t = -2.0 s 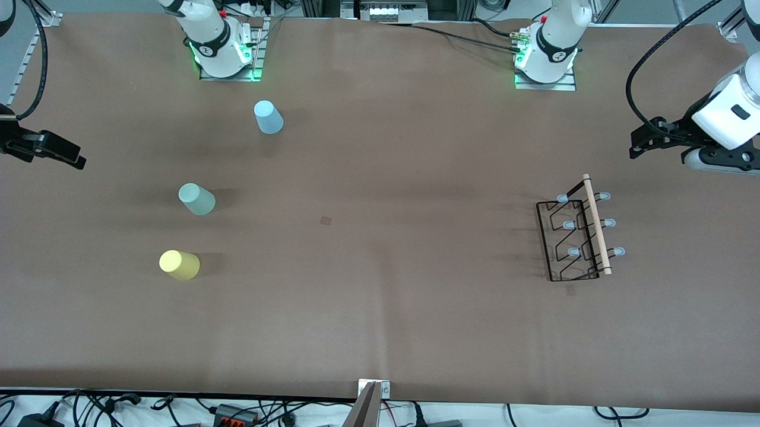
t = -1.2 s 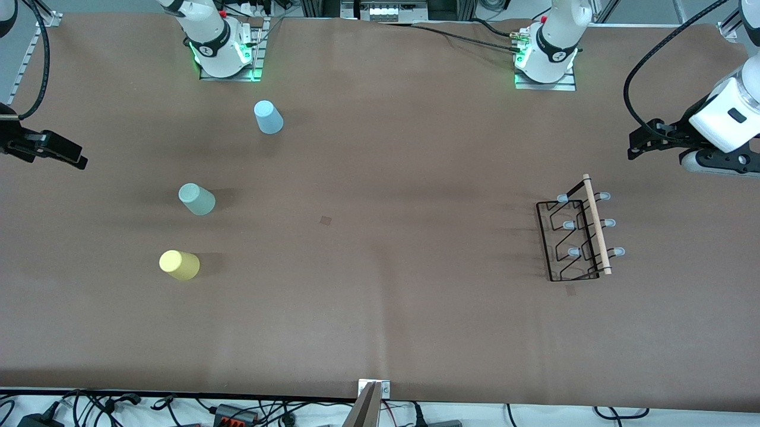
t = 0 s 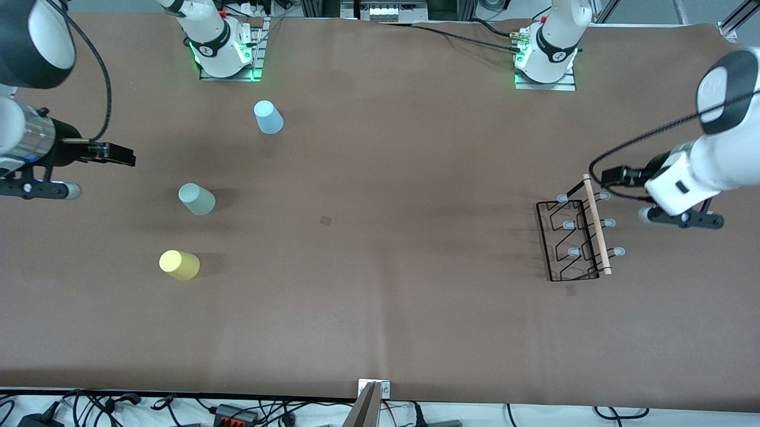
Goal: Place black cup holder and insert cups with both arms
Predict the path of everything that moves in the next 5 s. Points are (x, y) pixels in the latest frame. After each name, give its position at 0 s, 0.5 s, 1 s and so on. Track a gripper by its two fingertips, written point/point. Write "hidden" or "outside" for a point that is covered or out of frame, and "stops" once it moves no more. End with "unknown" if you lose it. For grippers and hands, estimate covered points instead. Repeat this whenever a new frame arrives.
black wire cup holder with wooden handle: (578, 232) (578, 232) (578, 232) (578, 232) (567, 231) (535, 226) (503, 221) (455, 216) (407, 211) (375, 206) (370, 202)
robot's left gripper: (604, 184)/(645, 189) (585, 215)/(622, 218) (576, 215)/(604, 217) (581, 215)/(594, 216) (586, 215)/(592, 216) (593, 216)/(600, 217) (515, 196)/(521, 198) (424, 183)/(430, 184) (382, 186)/(388, 187) (367, 179)/(373, 179) (362, 180)/(372, 181)
robot's right gripper: (89, 158)/(132, 162) (117, 157)/(155, 160) (114, 158)/(152, 162) (115, 169)/(153, 173) (134, 194)/(170, 194) (155, 196)/(188, 194) (161, 196)/(193, 194) (168, 198)/(199, 198) (172, 196)/(202, 198) stops

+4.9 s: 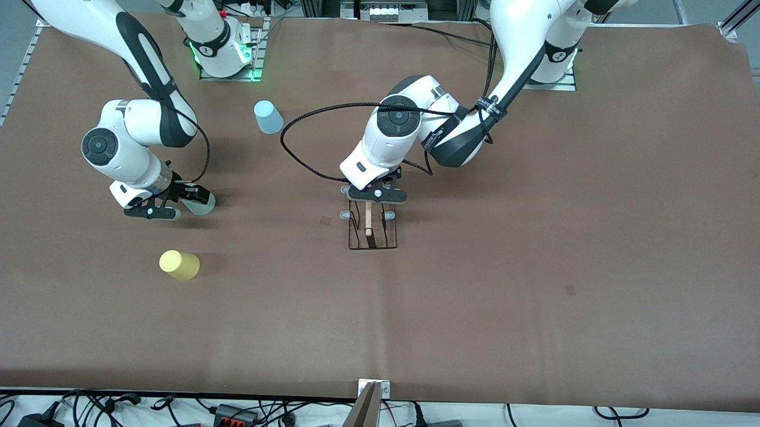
pale green cup: (197, 199) (195, 201) (192, 203) (232, 191) (293, 172) (334, 162) (345, 168) stops
robot's left gripper: (364, 180)/(370, 180) (354, 177)/(382, 180) (433, 178)/(475, 181) (522, 177)/(567, 182) (610, 169)/(659, 173) (629, 157)/(678, 159) stops
robot's right gripper: (177, 200)/(204, 201) (181, 200)/(202, 202) (173, 205)/(195, 205) (205, 192)/(230, 194) (281, 165)/(305, 171) (324, 155)/(347, 163) (332, 153)/(354, 161) (326, 154)/(357, 164) (247, 189)/(282, 195) (175, 228)/(209, 229) (159, 250)/(193, 249)

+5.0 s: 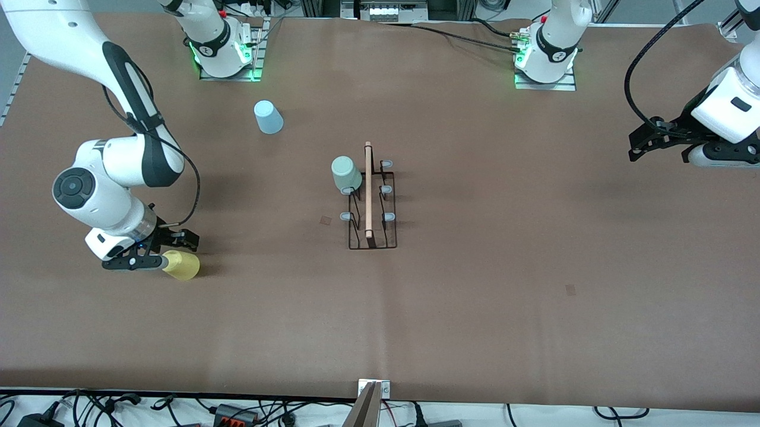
yellow cup: (179, 264) (179, 264) (179, 265) (178, 265) (176, 266) (186, 258) (228, 225) (300, 207) (339, 205) (345, 207) (346, 213)
robot's right gripper: (160, 250)/(193, 249) (154, 256)/(188, 254) (153, 260)/(186, 259) (154, 261)/(186, 259) (159, 263)/(182, 262) (158, 258)/(183, 256) (206, 217)/(231, 218) (290, 194)/(314, 200) (329, 192)/(352, 199) (331, 197)/(354, 203) (330, 198)/(355, 205)

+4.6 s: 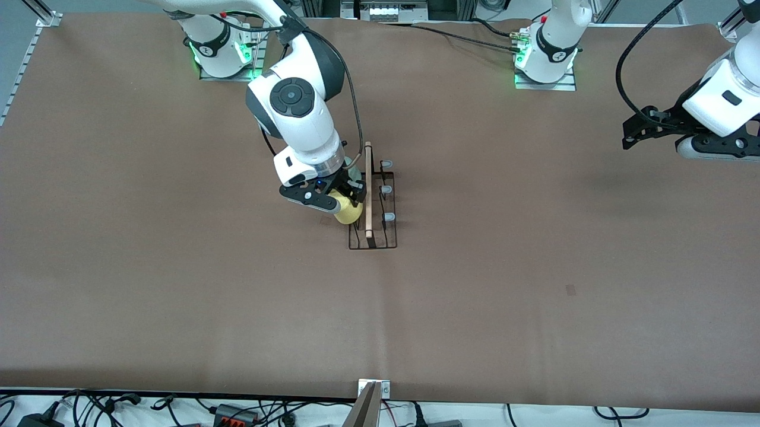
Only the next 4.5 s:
yellow cup: (346, 208) (346, 215) (347, 222) stops
robot's right gripper: (331, 197)/(354, 204) (329, 197)/(356, 205) (326, 198)/(355, 207) (273, 204)/(308, 215) (118, 184)/(161, 189) (19, 148)/(66, 152) (39, 151)/(85, 155) (37, 151)/(83, 155) (26, 152)/(73, 156) (26, 152)/(73, 156)

